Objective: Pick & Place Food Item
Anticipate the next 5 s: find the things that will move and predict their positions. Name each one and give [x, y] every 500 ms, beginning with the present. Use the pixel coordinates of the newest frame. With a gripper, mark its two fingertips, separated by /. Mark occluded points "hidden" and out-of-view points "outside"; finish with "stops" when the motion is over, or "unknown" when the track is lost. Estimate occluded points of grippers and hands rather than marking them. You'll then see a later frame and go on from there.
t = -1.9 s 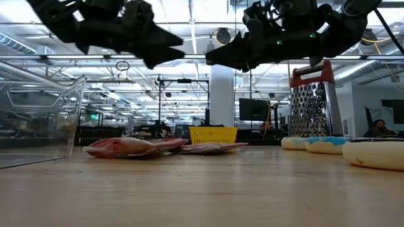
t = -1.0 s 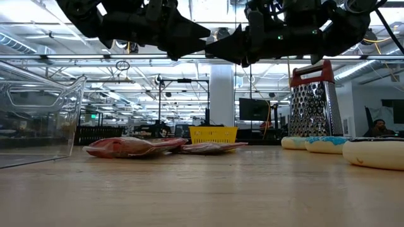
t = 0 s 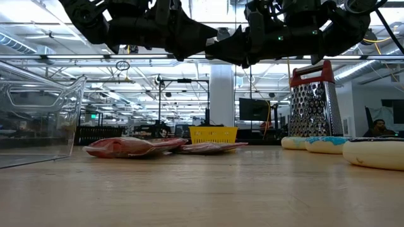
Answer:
small dark bottle with translucent cap: [210, 47] [210, 46] [209, 45] [171, 61] [132, 77] [107, 92] [93, 104] [88, 106] [84, 108] [85, 108] hidden
robot's left gripper: [216, 43]/[216, 33] [216, 41]/[216, 37] [214, 38]/[214, 35] [180, 41]/[180, 39] [132, 71]/[134, 70] [104, 95]/[107, 95] [97, 105]/[100, 104] [82, 116]/[86, 116] [82, 116]/[87, 116] [80, 116]/[88, 116] [110, 103]/[115, 102]
robot's right gripper: [209, 52]/[209, 54] [209, 52]/[209, 54] [209, 51]/[210, 55] [210, 61]/[211, 65] [214, 63]/[215, 67] [215, 68]/[216, 72] [215, 69]/[216, 72] [215, 69]/[216, 73] [215, 69]/[216, 73] [215, 68]/[216, 72] [223, 27]/[221, 32]

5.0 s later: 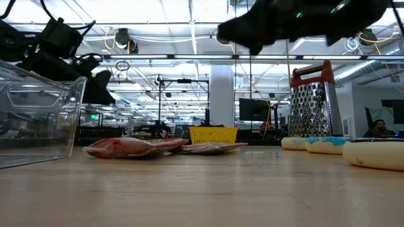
small dark bottle with translucent cap: hidden hidden hidden hidden hidden hidden hidden [287, 57] [238, 41] [235, 23] [234, 20]
robot's left gripper: [110, 103]/[115, 102] [114, 98]/[119, 95] [118, 97]/[123, 94] [121, 96]/[126, 92] [122, 95]/[126, 92] [122, 96]/[126, 92] [125, 93]/[129, 89] [150, 51]/[150, 37] [205, 27]/[202, 7] [232, 31]/[233, 11] [236, 26]/[238, 11]
robot's right gripper: [223, 27]/[221, 32] [337, 14]/[318, 37] outside outside outside outside outside [273, 56]/[271, 59] [240, 54]/[238, 56] [237, 35]/[235, 37] [238, 31]/[236, 34]

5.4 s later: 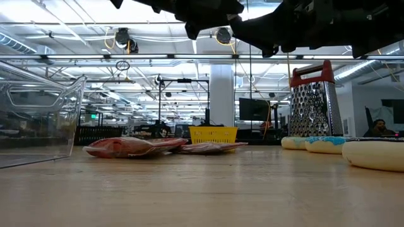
small dark bottle with translucent cap: [234, 20] [232, 21] [184, 33] [131, 72] hidden hidden hidden hidden hidden hidden hidden
robot's left gripper: [237, 20]/[239, 11] [235, 20]/[236, 16] [183, 33]/[185, 32] [132, 76]/[135, 76] [100, 112]/[104, 112] [94, 119]/[102, 118] [118, 97]/[128, 89] [143, 54]/[143, 39] [146, 65]/[150, 52] [148, 73]/[153, 62] [148, 73]/[153, 62]
robot's right gripper: [238, 33]/[236, 35] [236, 33]/[235, 38] [236, 40]/[235, 46] [237, 49]/[236, 54] [236, 59]/[236, 63] [236, 62]/[236, 66] [237, 62]/[236, 66] outside outside outside outside

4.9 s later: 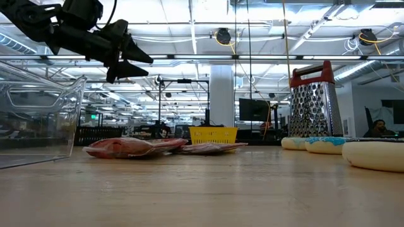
small dark bottle with translucent cap: hidden hidden hidden hidden hidden hidden hidden [289, 54] [272, 46] [255, 39] [250, 30]
robot's left gripper: [148, 73]/[153, 62] [148, 73]/[153, 62] [148, 73]/[153, 62] [148, 73]/[153, 62] [148, 73]/[153, 62] [148, 74]/[153, 62] [148, 73]/[153, 62] [163, 54]/[164, 41] [198, 41]/[196, 26] [243, 26]/[243, 8] [245, 28]/[248, 11]
robot's right gripper: outside [339, 75]/[339, 77] [291, 14]/[286, 23] outside outside outside outside [292, 62]/[291, 64] [255, 55]/[254, 58] [251, 48]/[250, 51] [248, 34]/[247, 37]

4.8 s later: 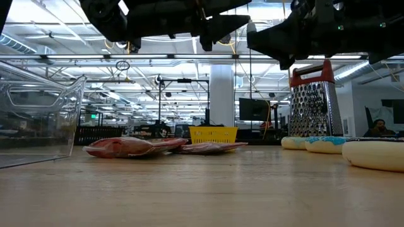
small dark bottle with translucent cap: [251, 33] [249, 25] [247, 27] [247, 27] [247, 27] [247, 26] [247, 27] [222, 35] [178, 61] [134, 86] [90, 111]
robot's left gripper: [247, 19]/[248, 0] [245, 29]/[249, 12] [247, 33]/[251, 16] [255, 27]/[259, 10] [253, 30]/[257, 14] [253, 28]/[256, 13] [254, 24]/[255, 20] [226, 32]/[227, 29] [163, 70]/[164, 69] [106, 100]/[110, 99] [93, 112]/[97, 112]
robot's right gripper: [250, 41]/[249, 44] [248, 33]/[247, 36] [245, 35]/[245, 38] [246, 35]/[245, 38] [246, 35]/[245, 38] [246, 36]/[245, 39] [246, 37]/[245, 40] [249, 51]/[247, 58] [255, 55]/[253, 62] [253, 60]/[252, 66] [253, 60]/[252, 66]

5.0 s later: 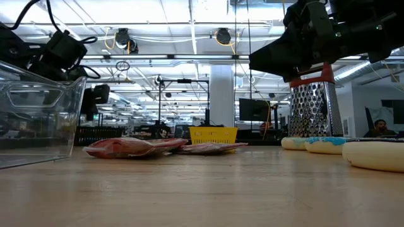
small dark bottle with translucent cap: hidden hidden hidden hidden hidden hidden hidden [260, 79] [232, 76] [225, 72] [225, 68]
robot's left gripper: [93, 112]/[97, 112] [90, 114]/[99, 113] [87, 114]/[103, 112] [96, 117]/[110, 113] [96, 117]/[110, 113] [97, 118]/[111, 113] [117, 109]/[128, 100] [141, 66]/[141, 50] [166, 47]/[164, 33] [218, 78]/[219, 69] [222, 82]/[230, 70]
robot's right gripper: [253, 60]/[252, 66] [253, 60]/[252, 66] [254, 60]/[252, 67] [332, 101]/[320, 106] [367, 139]/[352, 138] [367, 155]/[355, 153] [329, 135]/[323, 134] [259, 78]/[258, 78] [231, 78]/[231, 78] [226, 85]/[225, 84] [231, 82]/[231, 78]

